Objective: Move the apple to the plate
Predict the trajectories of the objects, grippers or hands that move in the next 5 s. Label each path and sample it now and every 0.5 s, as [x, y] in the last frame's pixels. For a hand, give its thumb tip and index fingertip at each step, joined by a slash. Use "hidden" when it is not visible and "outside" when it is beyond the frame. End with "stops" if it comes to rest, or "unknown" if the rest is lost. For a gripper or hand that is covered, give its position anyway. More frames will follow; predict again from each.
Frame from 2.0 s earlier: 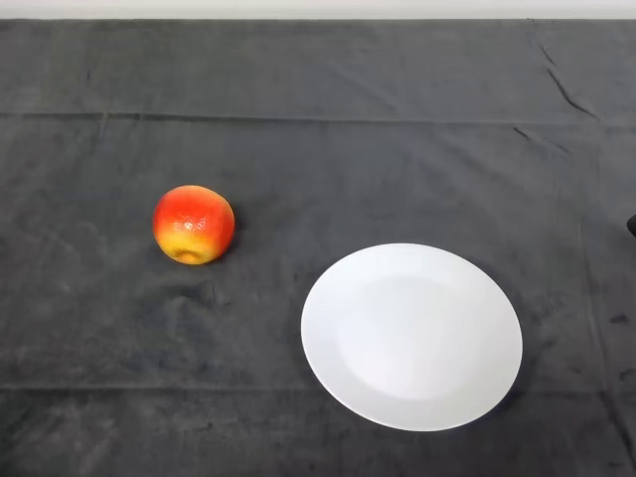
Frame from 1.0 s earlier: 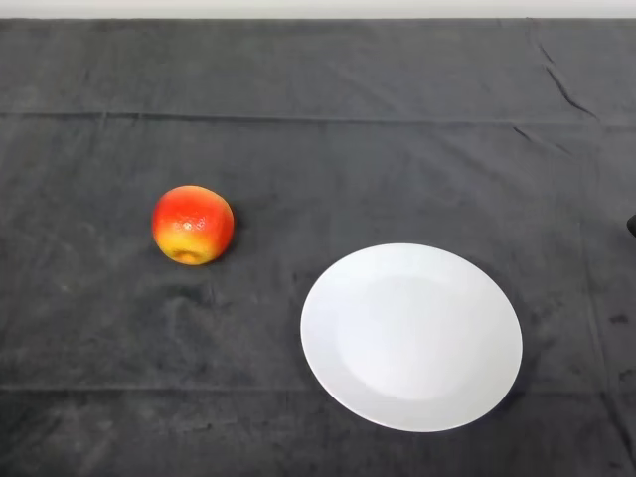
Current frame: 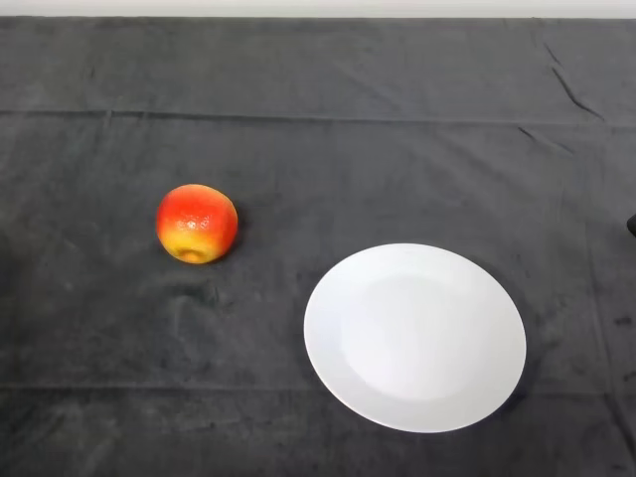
red and yellow apple: [194, 225] [194, 225] [194, 225] [194, 225] [194, 225] [194, 225] [220, 224] [289, 177] [370, 205] [420, 268] [443, 299]
left robot hand: outside [84, 213]/[0, 84] [173, 232]/[0, 97] [237, 273]/[89, 117] [257, 269]/[137, 117] [266, 277]/[172, 149] [268, 249]/[245, 179] [322, 213]/[320, 130] [410, 249]/[414, 163] [455, 321]/[472, 236] [473, 356]/[498, 273]

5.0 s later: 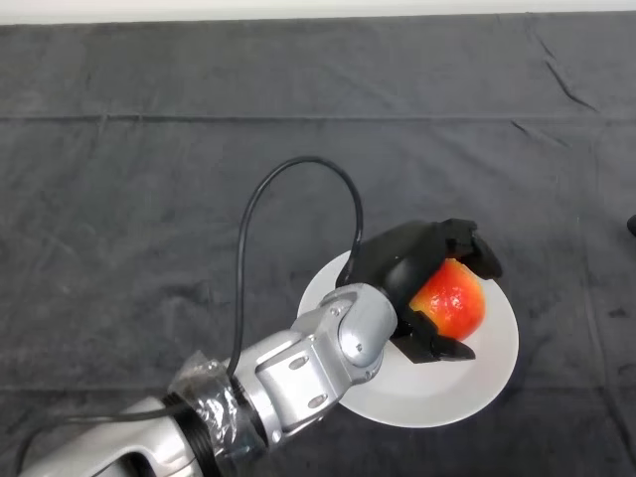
red and yellow apple: [443, 299] [432, 292] [390, 272] [364, 279] [413, 289] [401, 323] [396, 302] [390, 279] [364, 275] [380, 283] [382, 290]
left robot hand: [473, 356]/[498, 273] [459, 364]/[474, 181] [391, 257]/[366, 52] [260, 229]/[172, 16] [122, 211]/[0, 35] [36, 200]/[0, 55] outside outside outside outside outside

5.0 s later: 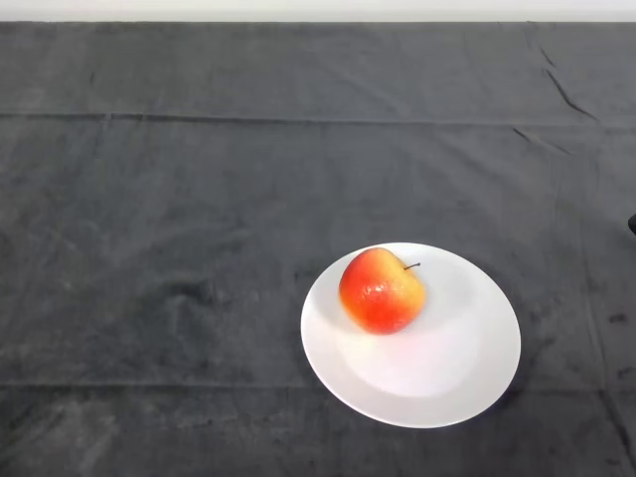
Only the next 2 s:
red and yellow apple: [382, 290] [381, 275] [372, 274] stops

